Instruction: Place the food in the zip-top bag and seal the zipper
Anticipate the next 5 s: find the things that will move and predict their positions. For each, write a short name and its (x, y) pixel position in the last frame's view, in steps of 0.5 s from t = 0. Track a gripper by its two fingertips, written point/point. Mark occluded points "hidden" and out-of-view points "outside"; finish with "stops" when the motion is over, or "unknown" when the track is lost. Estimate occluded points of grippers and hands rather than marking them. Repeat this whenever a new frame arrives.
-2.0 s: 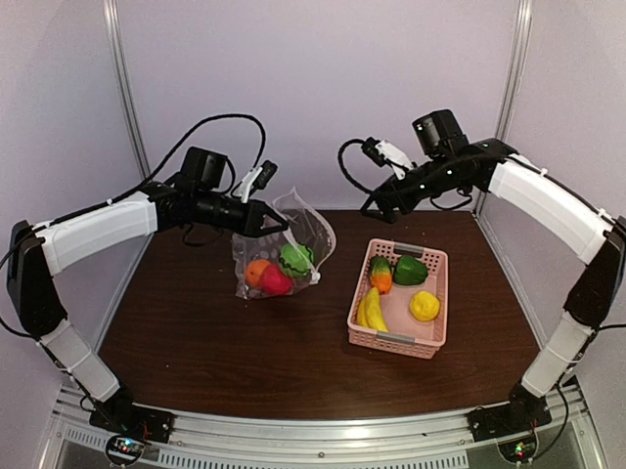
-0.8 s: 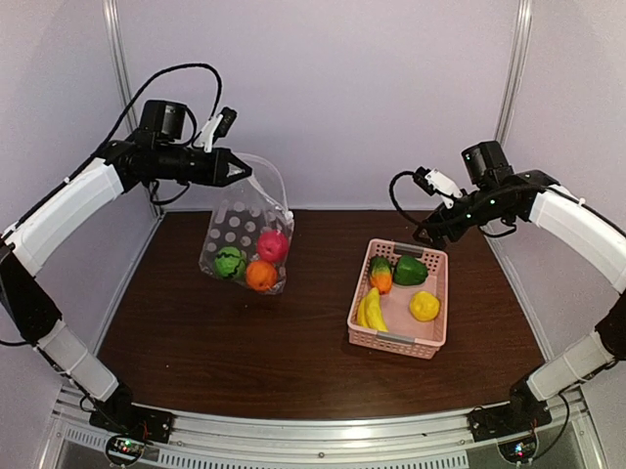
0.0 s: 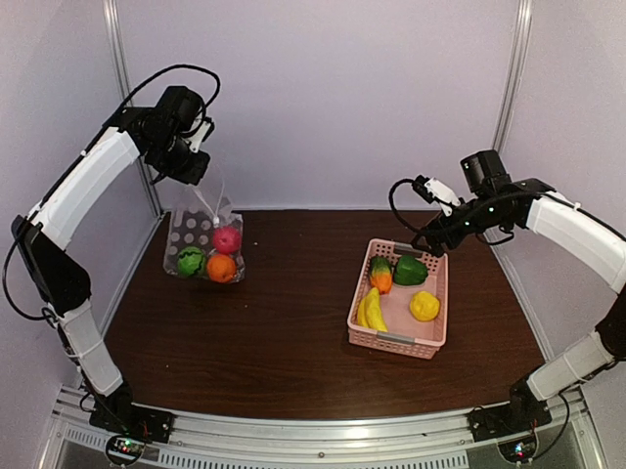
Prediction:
clear zip-top bag: (203, 234) (235, 240) (258, 250) (268, 259) (276, 261) (280, 262) (282, 260) (282, 258) stops
toy orange: (221, 268) (197, 261) (224, 250) (232, 257) (240, 266) (242, 268) (243, 268) (244, 268) (245, 269) stops
red toy apple: (227, 239) (225, 260) (242, 261) (252, 268) (261, 275) (265, 277) (265, 277) (266, 277) (268, 277) stops
small green toy watermelon: (192, 261) (199, 231) (249, 236) (258, 242) (267, 250) (271, 251) stops
yellow toy lemon: (424, 306) (424, 306) (424, 306) (424, 306) (424, 306) (424, 307) (389, 274) (353, 240) (315, 243) (298, 261) (285, 277)
robot's left gripper: (195, 176)/(195, 176) (268, 227)/(268, 227) (269, 233)/(269, 233) (279, 257)/(280, 257) (289, 243)/(289, 244) (292, 243)/(292, 243) (295, 246)/(295, 246) (296, 242)/(296, 242) (291, 231)/(291, 231) stops
robot's right gripper: (413, 244)/(434, 224) (417, 245)/(438, 225) (418, 251)/(439, 229) (425, 288)/(440, 263) (422, 315)/(436, 290) (421, 308)/(429, 294) (420, 271)/(427, 260) (367, 229)/(371, 218) (315, 240)/(321, 231) (304, 239)/(317, 226) (338, 230)/(353, 206)

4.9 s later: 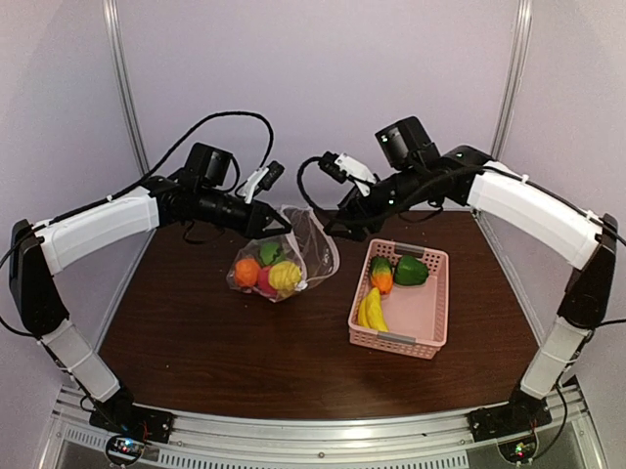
yellow toy banana bunch: (372, 314) (372, 314) (372, 314) (375, 311) (381, 305) (384, 301) (384, 301) (390, 291) (384, 254) (352, 246) (330, 253)
robot's right gripper: (326, 230)/(341, 209) (394, 282)/(407, 262) (381, 306)/(391, 291) (367, 322)/(378, 311) (370, 312)/(380, 302) (396, 291)/(408, 277) (383, 302)/(393, 292) (390, 294)/(395, 289) (395, 259)/(400, 253) (363, 237)/(365, 232) (339, 259)/(341, 255)

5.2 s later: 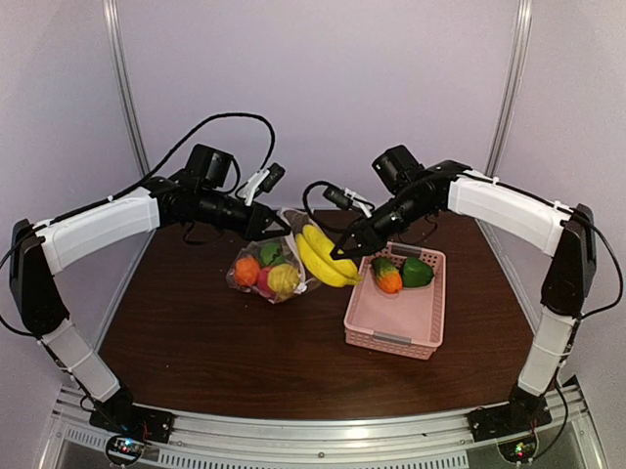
clear zip-top bag: (284, 257) (279, 258) (280, 258) (285, 262) (286, 261) (285, 248) (275, 229) (279, 237) (287, 247) (299, 260) (298, 260)
toy orange: (247, 272) (243, 273) (244, 272) (245, 271) (245, 272) (250, 273) (262, 272) (261, 281) stops
red toy apple: (270, 280) (268, 276) (269, 275) (269, 278) (270, 278) (273, 266) hidden hidden (297, 268) (306, 278) (306, 278)
small green toy watermelon: (272, 255) (264, 253) (265, 252) (269, 253) (271, 253) (260, 247) hidden hidden hidden hidden hidden
yellow toy lemon: (284, 279) (284, 276) (286, 278) (285, 287) (282, 287) (287, 276) (282, 265) (279, 279) (282, 286) (284, 293) (284, 293)
yellow toy banana bunch: (325, 258) (315, 248) (313, 250) (304, 270) (295, 271) (287, 258) (278, 243) (271, 249) (274, 254) (286, 258) (286, 258)
robot's left gripper: (289, 231)/(289, 231) (292, 235)/(292, 235) (294, 239)/(294, 239) (295, 240)/(295, 240) (293, 236)/(293, 236) (287, 227)/(287, 227) (250, 195)/(250, 195) (262, 199)/(262, 199) (274, 212)/(274, 212) (295, 237)/(295, 237) (294, 235)/(294, 235)
robot's right gripper: (334, 257)/(337, 254) (318, 242)/(322, 241) (311, 239)/(317, 240) (301, 234)/(319, 233) (335, 255)/(349, 244) (327, 234)/(327, 234) (315, 211)/(315, 211) (301, 209)/(301, 208) (336, 219)/(349, 206) (408, 252)/(419, 242) (389, 260)/(400, 251)

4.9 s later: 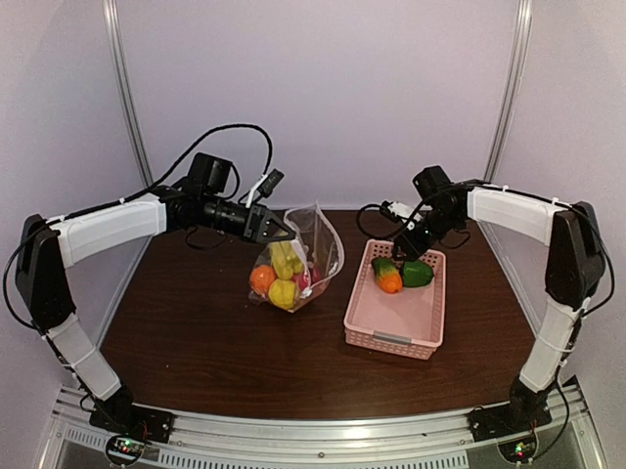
toy orange: (263, 279) (263, 279) (263, 279) (263, 279) (263, 279) (263, 279) (264, 279) (264, 279) (266, 280) (269, 284) (278, 300)
yellow toy lemon: (284, 293) (284, 293) (284, 293) (284, 293) (284, 293) (284, 293) (284, 293) (284, 292) (288, 291) (294, 291) (306, 299)
yellow toy banana bunch: (286, 258) (286, 258) (286, 258) (286, 258) (286, 258) (287, 259) (289, 260) (290, 257) (290, 255) (292, 256) (296, 265)
green and orange toy papaya: (387, 276) (385, 276) (381, 275) (381, 275) (380, 275) (381, 275) (384, 274) (390, 247) (379, 208) (349, 210) (337, 245)
robot's left gripper: (294, 237)/(294, 237) (294, 236)/(294, 236) (294, 236)/(294, 236) (294, 237)/(294, 237) (294, 238)/(294, 238) (296, 242)/(296, 242) (296, 244)/(296, 244) (295, 227)/(295, 227) (309, 233)/(309, 233) (317, 225)/(317, 225) (314, 209)/(314, 209)
robot's right gripper: (394, 258)/(405, 249) (379, 274)/(393, 264) (377, 275)/(393, 265) (374, 278)/(393, 266) (371, 280)/(391, 268) (371, 282)/(397, 268) (371, 285)/(391, 276) (385, 251)/(402, 242) (371, 215)/(381, 203) (340, 226)/(351, 214) (329, 234)/(345, 216)

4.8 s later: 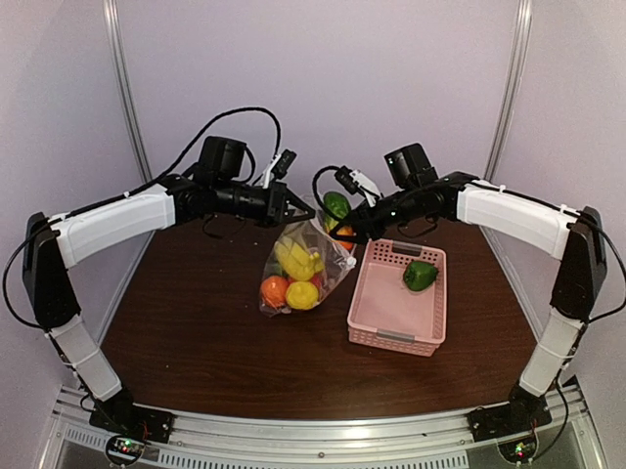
clear zip-top bag: (306, 259) (313, 260) (316, 261) (310, 249) (299, 229) (307, 243) (309, 242) (309, 245) stops
toy orange: (275, 291) (283, 312) (286, 310) (288, 299) (290, 280) (291, 285) stops
red toy apple: (307, 283) (301, 294) (303, 296) hidden hidden hidden hidden hidden hidden hidden hidden
small green toy watermelon: hidden (282, 282) (282, 282) hidden hidden (285, 265) stops
yellow toy lemon: (302, 295) (312, 304) (316, 305) (316, 293) (311, 271) (317, 282) stops
yellow toy banana bunch: (296, 261) (295, 272) (297, 272) (292, 263) (281, 246) (288, 254) stops
green and orange toy papaya: (338, 222) (336, 279) (337, 279) (331, 267) (318, 245) (329, 256) (331, 256) (331, 259) stops
green toy bell pepper: (421, 276) (421, 276) (421, 276) (421, 276) (421, 276) (421, 276) (421, 276) (421, 276) (421, 276) (420, 276) (410, 288)
robot's left gripper: (314, 216)/(314, 216) (315, 209)/(315, 209) (317, 215)/(317, 215) (303, 189)/(303, 188) (276, 199)/(276, 199) (285, 215)/(285, 215) (290, 210)/(290, 210) (287, 218)/(287, 218) stops
robot's right gripper: (332, 235)/(345, 224) (335, 224)/(352, 204) (352, 230)/(369, 218) (345, 184)/(345, 184) (321, 184)/(322, 184) (337, 201)/(349, 193) (410, 199)/(424, 186) (427, 257)/(436, 239) (425, 280)/(429, 259) (421, 283)/(424, 261) (405, 287)/(410, 273)

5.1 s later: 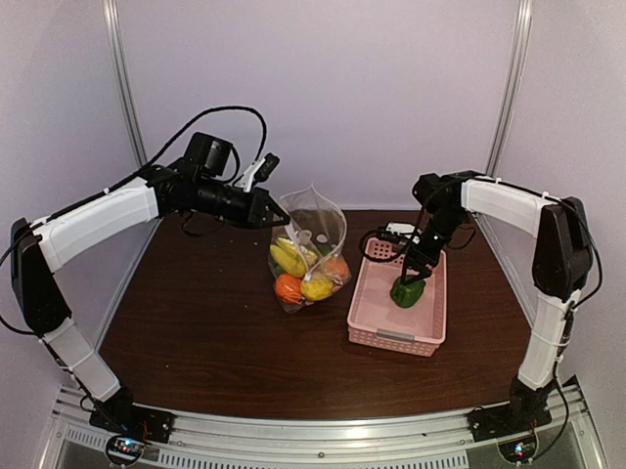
clear zip-top bag: (309, 249) (308, 251) (307, 251) (308, 253) (311, 254) (313, 255) (311, 255) (304, 257) (302, 257) (302, 258) (312, 261)
toy orange: (290, 288) (287, 290) (287, 290) (287, 290) (287, 290) (288, 289) (287, 291) (277, 302) (275, 304) (277, 304) hidden
small green toy watermelon: (285, 267) (284, 267) (284, 268) (284, 268) (285, 268) (286, 268) (284, 269) (270, 275) (267, 277) (268, 277) hidden
yellow toy lemon: (316, 286) (315, 288) (314, 289) (314, 290) (316, 291) (317, 292) (315, 293) (306, 298) (304, 299) (307, 298) (311, 300)
yellow toy banana bunch: (291, 257) (290, 258) (290, 259) (291, 259) (294, 259) (297, 259) (295, 260) (282, 271) (280, 272) (281, 271) (292, 272)
green and orange toy papaya: (331, 262) (329, 263) (329, 264) (329, 267) (332, 269) (335, 272) (333, 272) (324, 274) (322, 275) (323, 275) (327, 279)
green toy bell pepper: (408, 291) (407, 291) (406, 291) (410, 292) (388, 243) (344, 206) (317, 212) (301, 247) (299, 254) (300, 252) (312, 253)
robot's left gripper: (288, 221)/(288, 221) (286, 222)/(286, 222) (285, 222)/(285, 222) (285, 226)/(285, 226) (287, 227)/(287, 227) (296, 228)/(296, 228) (297, 223)/(298, 223) (297, 214)/(297, 214) (297, 215)/(298, 215) (286, 218)/(298, 219) (294, 278)/(305, 293)
robot's right gripper: (404, 284)/(409, 268) (415, 291)/(406, 263) (414, 302)/(401, 276) (413, 301)/(405, 281) (394, 256)/(390, 237) (340, 213)/(340, 196) (316, 210)/(324, 197) (313, 214)/(329, 189) (314, 201)/(337, 178) (316, 185)/(316, 185) (340, 192)/(340, 192)

